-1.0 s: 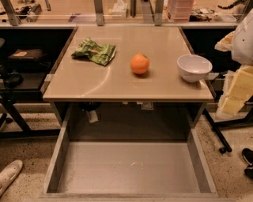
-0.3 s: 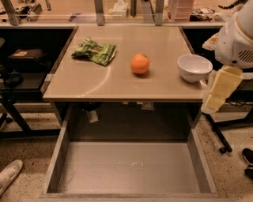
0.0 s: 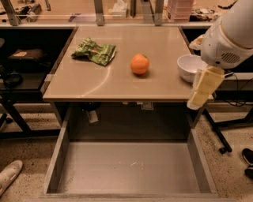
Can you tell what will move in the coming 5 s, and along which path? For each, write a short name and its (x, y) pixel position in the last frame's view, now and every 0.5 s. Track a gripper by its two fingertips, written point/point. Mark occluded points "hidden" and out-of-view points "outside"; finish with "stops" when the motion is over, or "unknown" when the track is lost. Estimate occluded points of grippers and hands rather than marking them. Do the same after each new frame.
gripper with yellow padded fingers: (191, 107)/(190, 46) (177, 95)/(183, 41) (170, 92)/(179, 39) (167, 92)/(175, 39) (157, 90)/(164, 41) (143, 83)/(154, 42) (133, 79)/(147, 46) (133, 77)/(145, 48) (132, 71)/(140, 52) (132, 70)/(138, 55) (132, 70)/(138, 55)

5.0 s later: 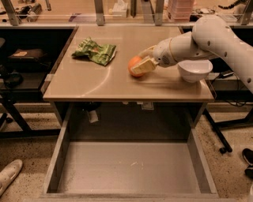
orange: (138, 66) (143, 67) (148, 68) (158, 78) (165, 111) (160, 142) (153, 150) (146, 156) (130, 166) (128, 168) (127, 168)
gripper with yellow padded fingers: (132, 70)/(138, 55) (138, 72)/(144, 54) (143, 75)/(149, 53) (153, 86)/(159, 61) (158, 122)/(164, 94) (153, 154)/(159, 125) (146, 162)/(152, 134) (139, 168)/(145, 140) (123, 177)/(130, 153) (121, 179)/(128, 154) (120, 180)/(126, 155)

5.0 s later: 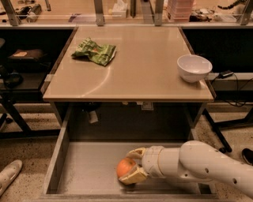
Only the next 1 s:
orange: (127, 168) (128, 166) (132, 162)
gripper with yellow padded fingers: (120, 180)/(126, 155) (120, 181)/(130, 150) (123, 189)/(140, 137)

